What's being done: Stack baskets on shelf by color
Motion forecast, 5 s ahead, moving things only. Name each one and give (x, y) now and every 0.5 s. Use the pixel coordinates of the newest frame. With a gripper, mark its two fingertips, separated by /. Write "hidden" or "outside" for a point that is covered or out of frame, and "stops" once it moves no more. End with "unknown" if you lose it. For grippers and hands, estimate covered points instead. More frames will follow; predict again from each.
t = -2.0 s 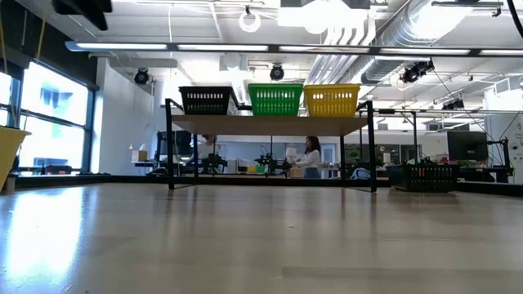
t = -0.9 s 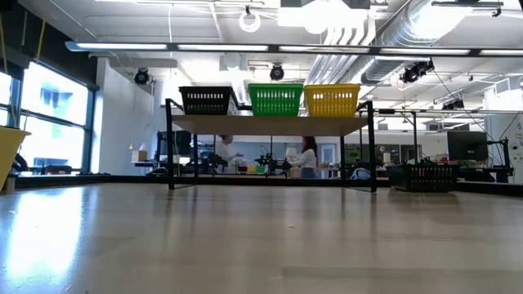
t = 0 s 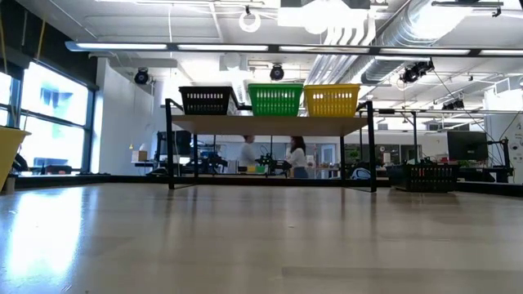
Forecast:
yellow plastic basket: (2, 158) (8, 170) (77, 119) (146, 67) (221, 39) (264, 21) (286, 8) (289, 17) (304, 30) (317, 33) (312, 21)
robot's left gripper: outside outside (28, 148)/(30, 148) (146, 110)/(147, 109) (214, 74)/(215, 74) (236, 54)/(237, 53) (255, 23)/(256, 22) (253, 25)/(258, 19) (253, 35)/(263, 20) (244, 31)/(251, 17) (232, 24)/(238, 14)
robot's right gripper: outside outside outside outside outside outside outside outside outside outside (323, 3)/(323, 3)

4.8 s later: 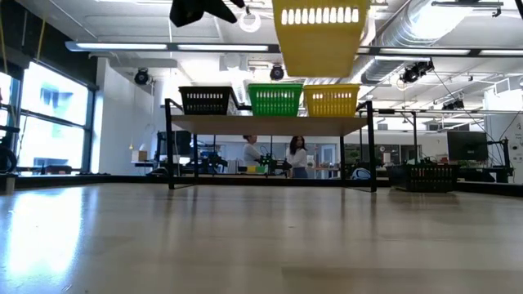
yellow plastic basket: (320, 26) (307, 15) (321, 16) (326, 32) (338, 28) (336, 50) (331, 75) (333, 86) (333, 87) (335, 97) (334, 98)
robot's left gripper: (236, 26)/(243, 15) (229, 28)/(235, 19) (226, 38)/(231, 31) (222, 44)/(228, 38) (221, 45)/(227, 40) (221, 45)/(227, 40) (221, 46)/(227, 40) (221, 46)/(227, 40) (221, 46)/(227, 40) (221, 46)/(227, 40) (217, 46)/(222, 39)
robot's right gripper: (341, 3)/(341, 3) (317, 2)/(317, 2) (332, 10)/(332, 10) (330, 30)/(330, 30) (343, 18)/(343, 18) (338, 43)/(338, 43) (338, 71)/(338, 71) (344, 80)/(344, 80) (345, 80)/(345, 80) (351, 62)/(351, 64) (371, 31)/(371, 37)

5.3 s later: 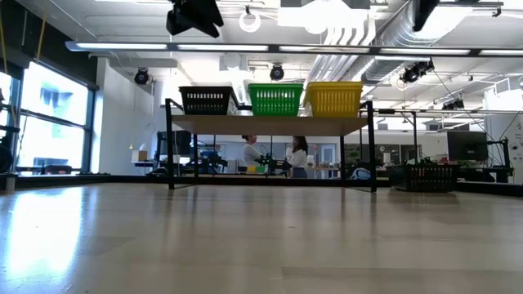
green plastic basket: hidden hidden hidden hidden hidden hidden hidden (466, 55) (322, 21) (304, 17) (290, 24)
robot's left gripper: (217, 37)/(221, 30) (212, 35)/(215, 27) (210, 30)/(212, 21) (209, 30)/(213, 20) (209, 30)/(213, 20) (209, 30)/(213, 20) (206, 36)/(211, 28) (174, 58)/(177, 54) (169, 63)/(172, 60) stops
robot's right gripper: (418, 24)/(415, 32) outside outside outside outside outside outside outside outside outside (295, 20)/(295, 20)

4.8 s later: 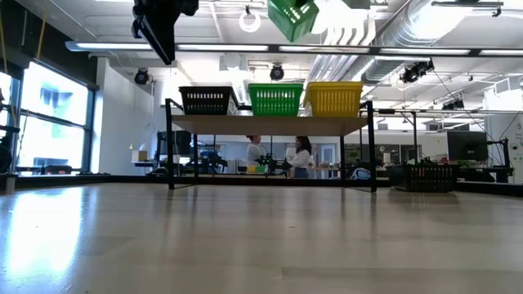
green plastic basket: (293, 14) (286, 39) (283, 60) (283, 75) (281, 83) (280, 89) (278, 95) stops
robot's left gripper: (169, 64)/(172, 61) (171, 63)/(175, 61) (171, 63)/(175, 60) (171, 63)/(175, 60) (171, 63)/(175, 60) (171, 63)/(174, 60) (171, 63)/(174, 60) (174, 62)/(174, 60) (179, 61)/(179, 59) (190, 57)/(191, 55) (190, 57)/(191, 56)
robot's right gripper: (297, 5)/(297, 5) (294, 39)/(294, 39) (290, 58)/(290, 58) (291, 75)/(291, 75) (290, 80)/(290, 80) (280, 75)/(281, 76) (280, 44)/(285, 47) (315, 46)/(321, 47) (358, 70)/(364, 69) (393, 111)/(402, 110) (414, 140)/(424, 138)

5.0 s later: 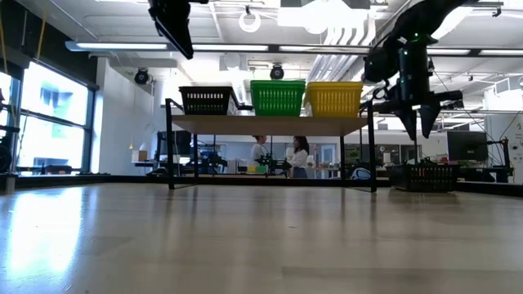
black plastic basket: (422, 177) (422, 177) (422, 177) (422, 177) (422, 177) (422, 177) (422, 177) (421, 171) (421, 174) (412, 177) (405, 170)
robot's right gripper: (414, 140)/(424, 138) (389, 140)/(398, 139) (413, 143)/(421, 142) (408, 141)/(417, 140) (386, 144)/(395, 144) (392, 153)/(399, 151) (395, 154)/(398, 152) (402, 168)/(405, 166) (406, 174)/(408, 172) (405, 173)/(407, 171) (413, 162)/(413, 162)

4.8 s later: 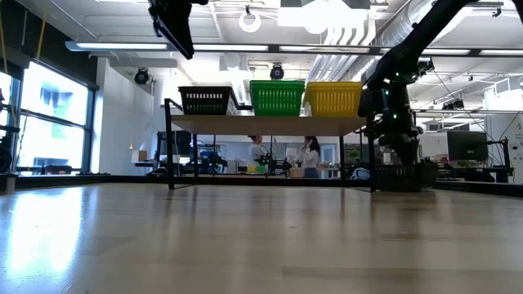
black plastic basket: (404, 177) (405, 160) (391, 144) (383, 117) (360, 73) (331, 35) (302, 4) (285, 3) (287, 4) (292, 6) (296, 7)
robot's left gripper: (190, 58)/(192, 55) (190, 58)/(192, 55) (190, 58)/(192, 55) (190, 58)/(192, 55) (190, 57)/(191, 55) (191, 54)/(192, 52) (188, 34)/(184, 30) (169, 6)/outside outside outside outside
robot's right gripper: (408, 170)/(408, 170) (413, 143)/(413, 143) (405, 124)/(405, 124) (398, 104)/(398, 104) (386, 62)/(386, 62) (354, 26)/(354, 26) (330, 1)/(330, 1) outside (300, 6)/(300, 6) (301, 5)/(301, 5) (302, 12)/(302, 12)

